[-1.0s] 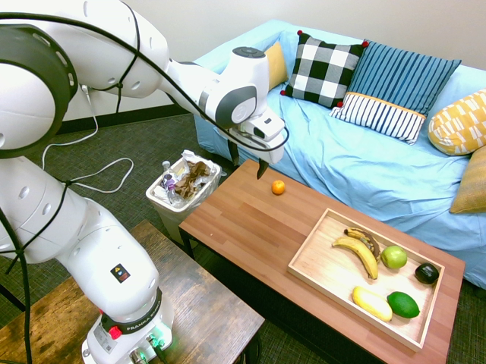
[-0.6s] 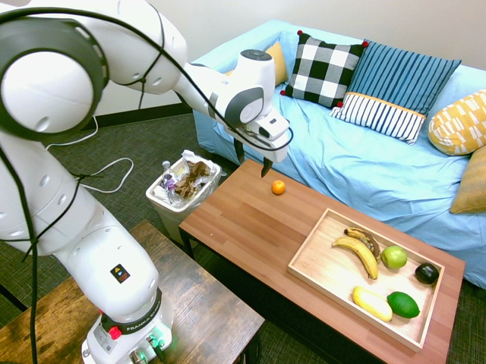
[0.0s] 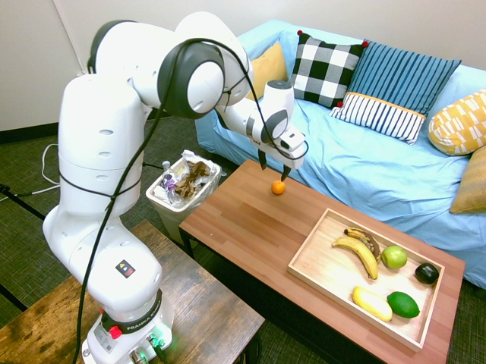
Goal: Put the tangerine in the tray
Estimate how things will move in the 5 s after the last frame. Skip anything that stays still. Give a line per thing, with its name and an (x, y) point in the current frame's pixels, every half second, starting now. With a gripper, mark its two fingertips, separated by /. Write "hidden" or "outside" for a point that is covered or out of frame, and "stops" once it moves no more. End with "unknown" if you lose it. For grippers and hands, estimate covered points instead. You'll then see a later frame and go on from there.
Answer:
orange tangerine: (278, 187) (278, 187) (278, 187) (278, 187) (278, 187) (282, 184) (312, 187) (339, 224) (338, 251) (337, 258) (336, 259)
gripper: (282, 179)/(265, 168) (286, 184)/(271, 174) (287, 190)/(273, 179) (287, 194)/(273, 183) (284, 195)/(272, 185) (285, 189)/(278, 183) (315, 187)/(308, 180) (344, 232)/(338, 222) (341, 260)/(336, 250) (339, 266)/(334, 255) (340, 267)/(334, 254)

